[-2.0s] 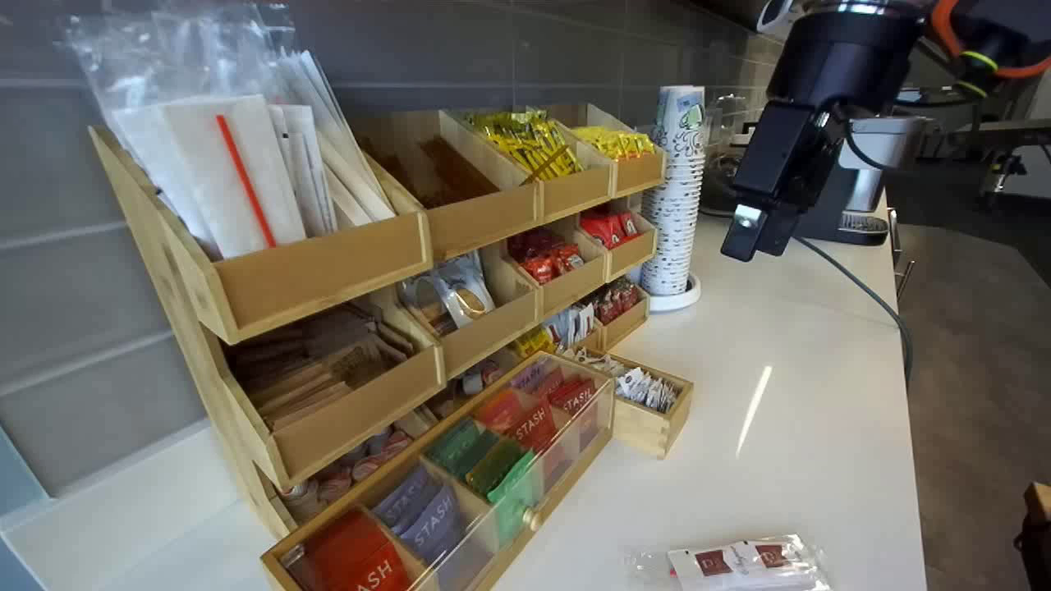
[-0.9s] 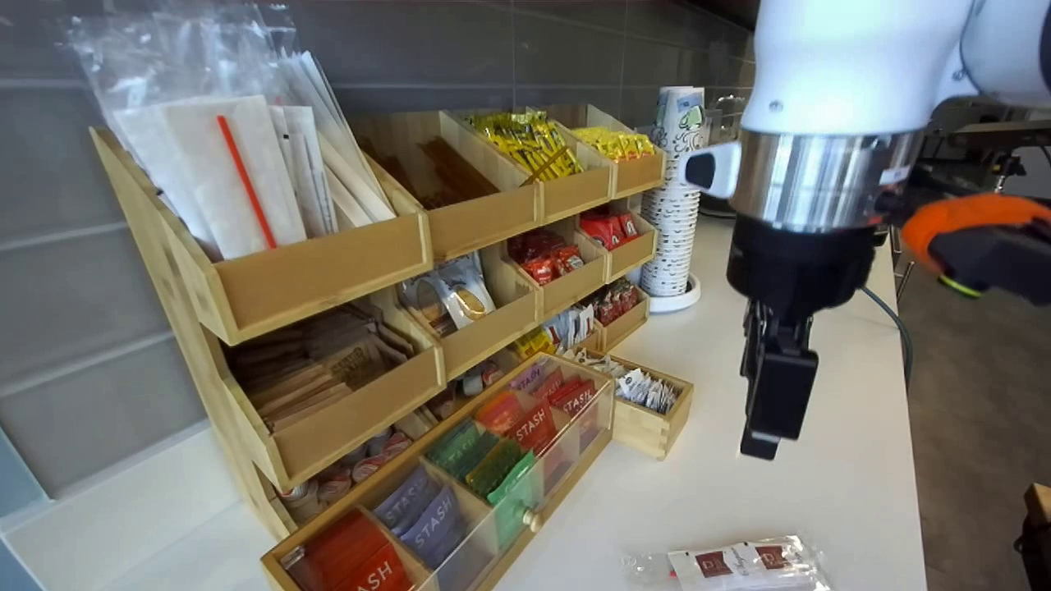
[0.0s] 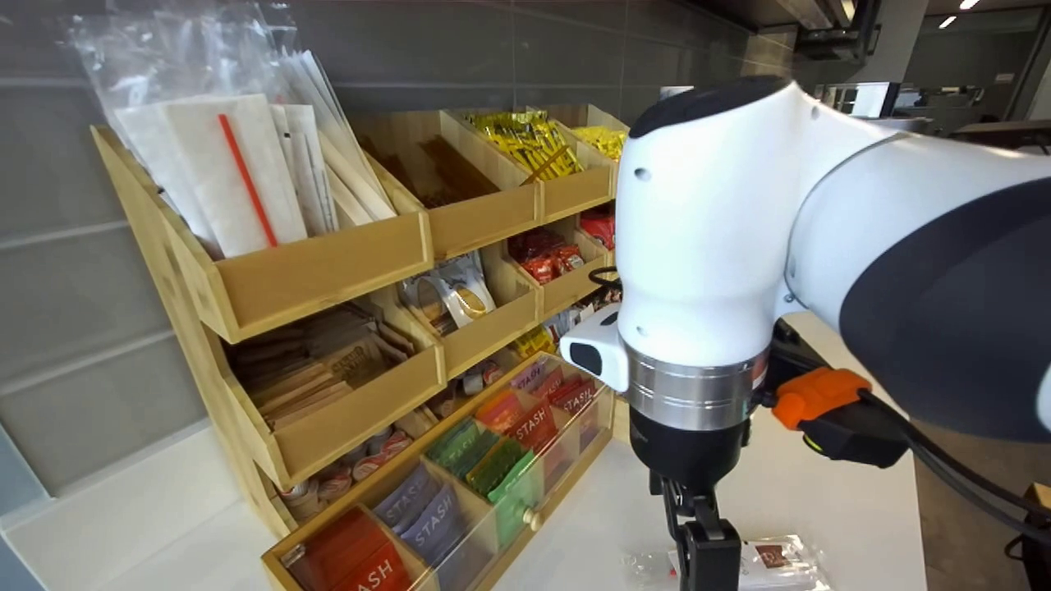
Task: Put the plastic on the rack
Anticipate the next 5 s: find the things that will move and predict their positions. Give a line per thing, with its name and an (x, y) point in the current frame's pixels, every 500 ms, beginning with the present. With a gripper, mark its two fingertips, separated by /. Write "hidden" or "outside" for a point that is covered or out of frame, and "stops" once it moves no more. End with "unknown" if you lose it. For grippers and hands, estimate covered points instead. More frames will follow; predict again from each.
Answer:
clear plastic sugar packet: (732, 570) (732, 570) (732, 569) (729, 566) (721, 560) (719, 550) (725, 495) (731, 442) (736, 391) (658, 337) (580, 276)
gripper: (663, 493)/(693, 588) (633, 504)/(660, 589) (625, 511)/outside (629, 525)/(647, 578) (629, 539)/(632, 549) (630, 531)/(630, 532) (669, 452)/(670, 453) (718, 355)/(719, 356) (741, 314)/(742, 315) (680, 256)/(681, 256) (590, 94)/(591, 95)

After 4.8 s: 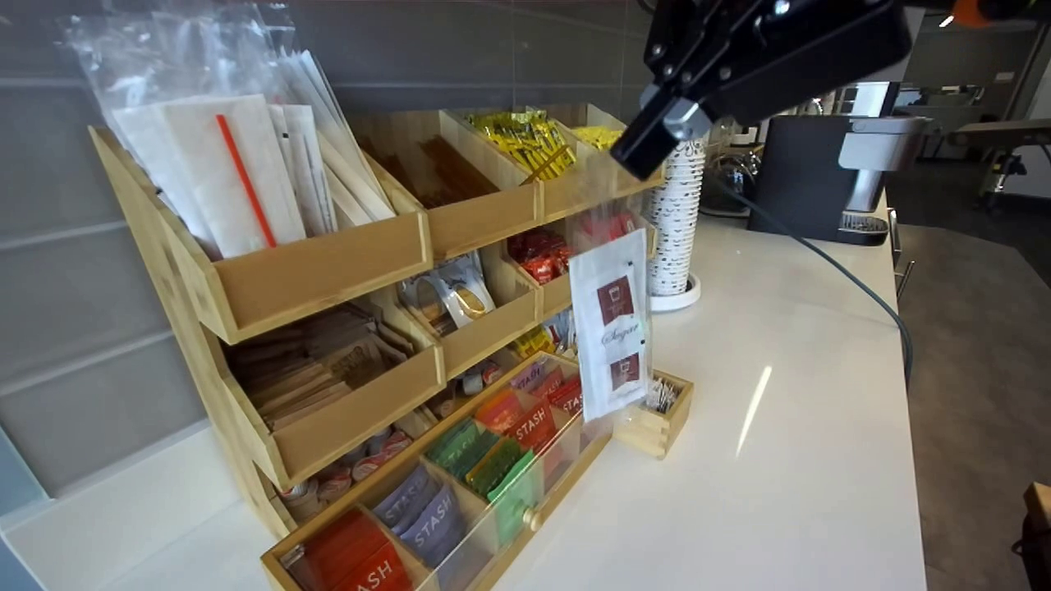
clear plastic sugar packet: (611, 305) (534, 233) (457, 160) (393, 94) (389, 81) (384, 79) (370, 87) (363, 96) (364, 105) (373, 120) (374, 117)
gripper: (624, 166)/(625, 167) outside outside outside outside outside outside outside outside (342, 36)/(341, 36) (357, 19)/(356, 19)

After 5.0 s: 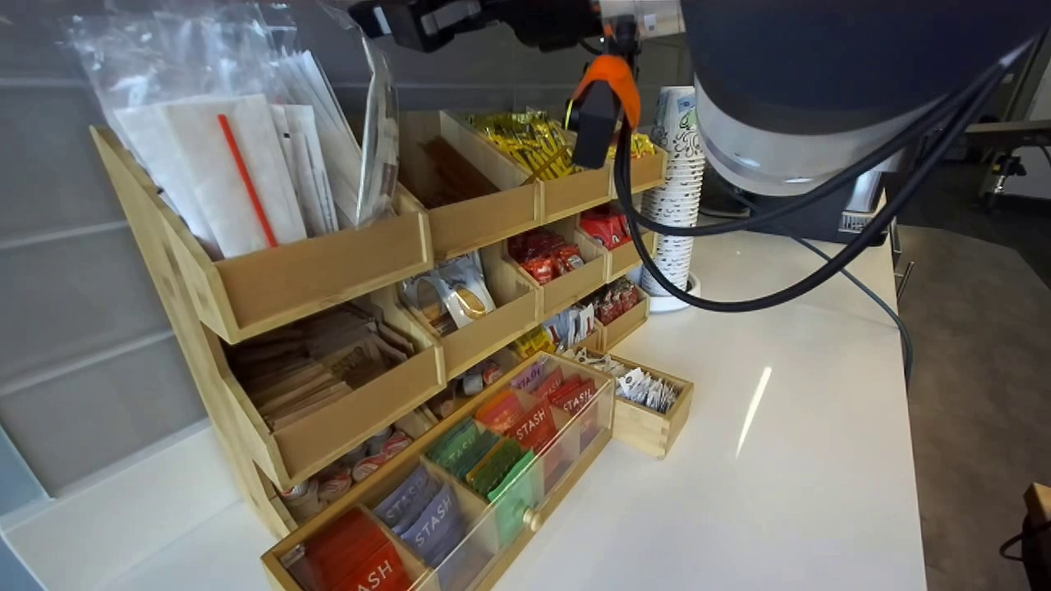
clear plastic sugar packet: (374, 117) (362, 112) (356, 111) (351, 116) (346, 129) (344, 135) (342, 145) stops
gripper: (357, 19)/(356, 19) outside outside outside (315, 7)/(314, 8) (325, 7)/(311, 18) outside/(301, 37) (386, 6)/(330, 71) (407, 20)/(376, 89) (483, 49)/(482, 114) (553, 96)/(594, 158)

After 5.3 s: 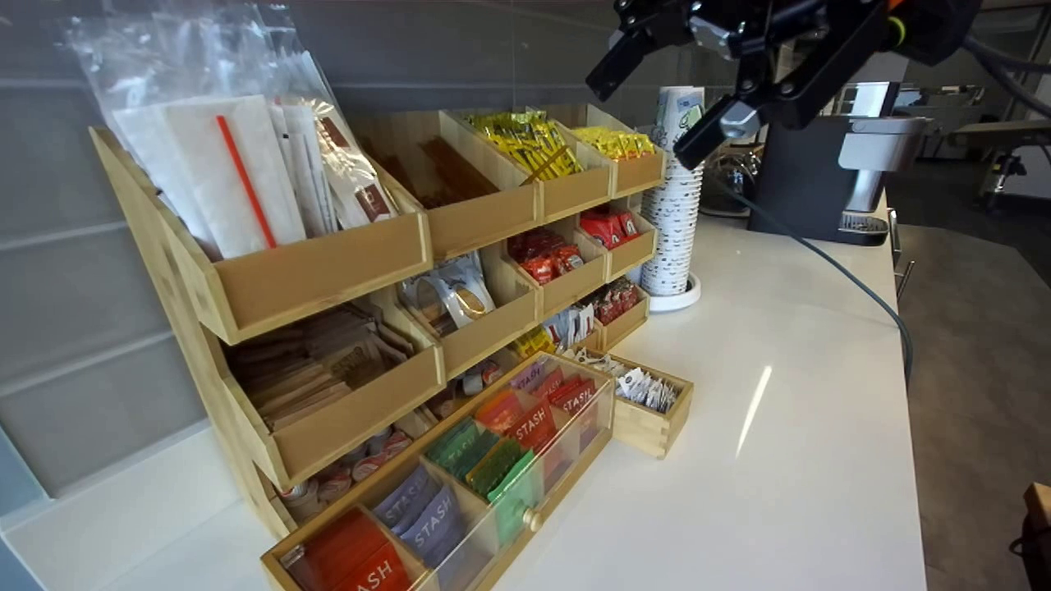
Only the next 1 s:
gripper: (598, 95)/(678, 158) (665, 81)/(780, 130) (711, 109)/(823, 135)

